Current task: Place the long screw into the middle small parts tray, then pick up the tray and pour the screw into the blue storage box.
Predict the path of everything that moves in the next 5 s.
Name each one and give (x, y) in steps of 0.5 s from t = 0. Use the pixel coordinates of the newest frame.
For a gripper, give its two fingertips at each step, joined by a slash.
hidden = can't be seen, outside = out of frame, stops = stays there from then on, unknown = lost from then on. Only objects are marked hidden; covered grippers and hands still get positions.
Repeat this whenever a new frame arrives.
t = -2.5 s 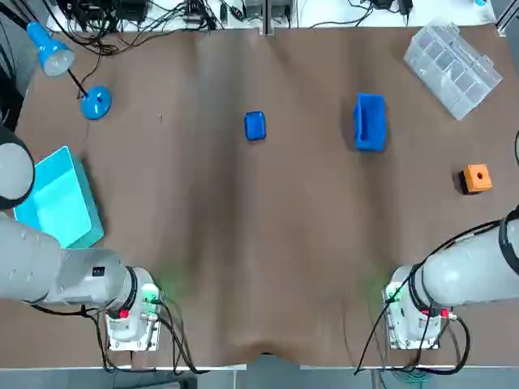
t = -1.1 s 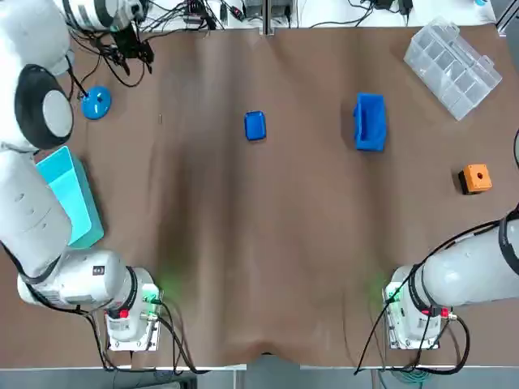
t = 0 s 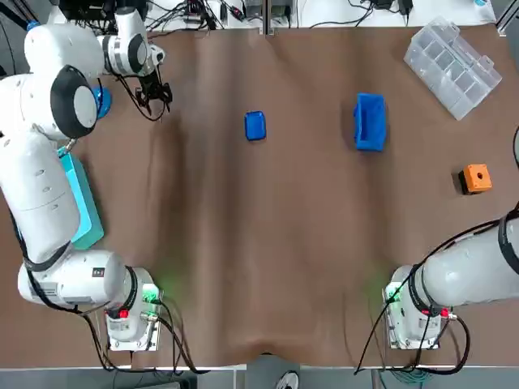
long screw: (161, 118) (161, 118) (161, 118) (160, 120) (159, 117) (174, 98) (215, 101) (247, 115) (252, 119) (257, 123) (259, 125)
left gripper: (150, 114)/(170, 111) (151, 119)/(168, 117) (154, 122)/(164, 120) (157, 122)/(161, 122) (157, 119)/(161, 118) (172, 100)/(175, 100) (213, 105)/(217, 104) (245, 118)/(248, 117) (245, 117)/(254, 116) (244, 117)/(261, 116) (225, 99)/(245, 99)
right gripper: outside outside outside outside outside outside outside outside outside (372, 31)/(395, 28) (336, 53)/(356, 50)

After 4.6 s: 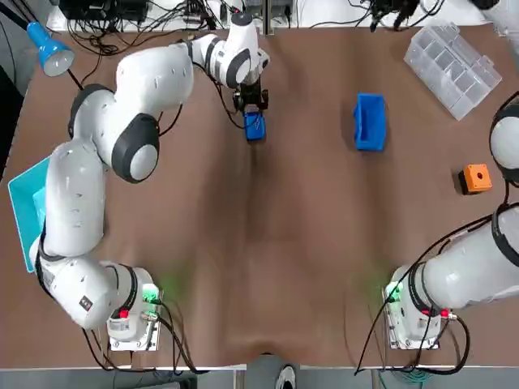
left gripper: (244, 117)/(262, 116) (220, 94)/(241, 94) (188, 70)/(213, 71) (132, 45)/(160, 43) (97, 37)/(123, 34) (82, 31)/(109, 28) (71, 34)/(99, 30) (71, 33)/(99, 29) (71, 27)/(97, 23) outside outside
right gripper: (372, 31)/(395, 28) (327, 59)/(346, 56) (285, 87)/(302, 85) (264, 115)/(278, 116) (259, 126)/(269, 129) (259, 128)/(269, 132) (260, 128)/(268, 134) (261, 129)/(266, 133) (262, 129)/(265, 131) stops

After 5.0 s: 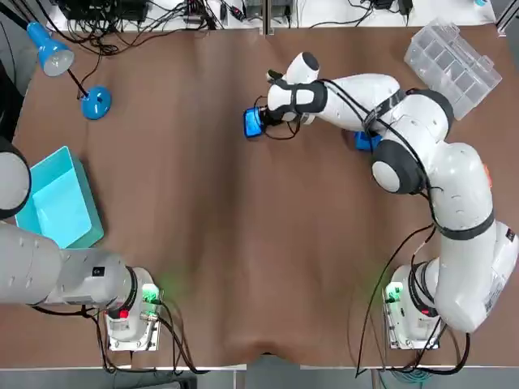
long screw: (259, 123) (264, 113) (299, 95) (339, 80) (371, 80) (388, 98) (391, 105) (386, 107) (381, 109) (376, 110) hidden
small blue parts tray: (254, 122) (259, 112) (294, 94) (334, 78) (367, 79) (384, 96) (388, 102) (385, 102) (382, 101) (380, 100) (381, 94)
right gripper: (261, 126)/(264, 128) (267, 115)/(270, 118) (303, 96)/(307, 99) (345, 79)/(348, 81) (379, 78)/(382, 79) (396, 93)/(399, 95) (399, 98)/(403, 99) (394, 96)/(398, 98) (388, 93)/(391, 95) (384, 90)/(388, 91) (386, 84)/(389, 86)

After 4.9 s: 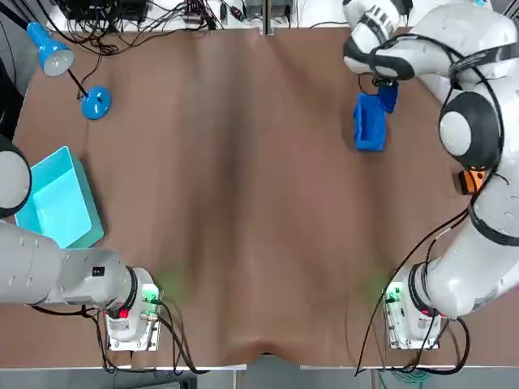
small blue parts tray: (388, 96) (354, 83) (313, 70) (283, 86) (258, 107) (250, 121) (251, 127) stops
right gripper: (391, 86)/(394, 88) (365, 76)/(368, 79) (324, 69)/(327, 71) (292, 87)/(295, 89) (266, 110)/(269, 112) (258, 123)/(261, 126) (258, 128)/(263, 131) (257, 121)/(267, 127) (279, 91)/(296, 95) (343, 37)/(366, 35) outside

